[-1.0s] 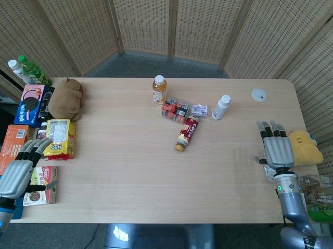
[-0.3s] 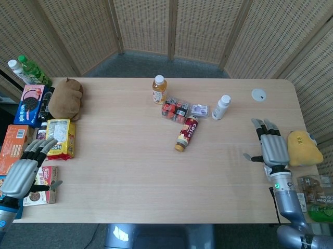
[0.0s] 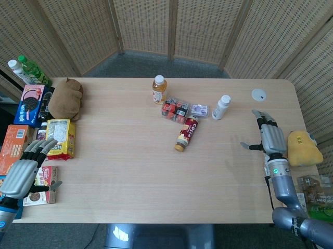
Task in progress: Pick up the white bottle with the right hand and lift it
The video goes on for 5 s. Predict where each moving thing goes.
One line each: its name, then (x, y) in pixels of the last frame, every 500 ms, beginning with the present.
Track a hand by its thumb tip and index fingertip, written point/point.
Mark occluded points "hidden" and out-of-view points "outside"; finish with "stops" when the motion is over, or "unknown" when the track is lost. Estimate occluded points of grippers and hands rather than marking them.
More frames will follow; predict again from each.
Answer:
white bottle: (221, 108) (221, 108) (221, 108) (221, 108) (221, 109) (219, 114) (211, 131) (214, 137) stops
right robot hand: (240, 143)/(253, 110) (234, 130)/(249, 102) (224, 123)/(239, 97) (217, 123)/(230, 96) (214, 125)/(226, 98) (215, 130)/(226, 101) (219, 134)/(228, 105) (219, 137)/(228, 108) (212, 140)/(222, 112) (203, 140)/(213, 110) (207, 143)/(216, 115)

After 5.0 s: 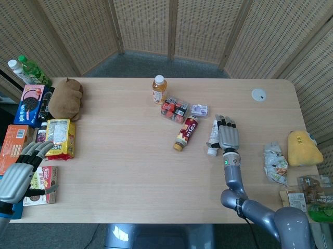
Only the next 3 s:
white bottle: (215, 137) (221, 137) (223, 137) (218, 137) (217, 134) (218, 121) (220, 102)
right robot hand: (207, 143)/(216, 115) (214, 147)/(223, 119) (218, 147)/(224, 120) (215, 145)/(220, 126) (214, 142)/(219, 125) (214, 130)/(219, 111) (215, 112)/(221, 91)

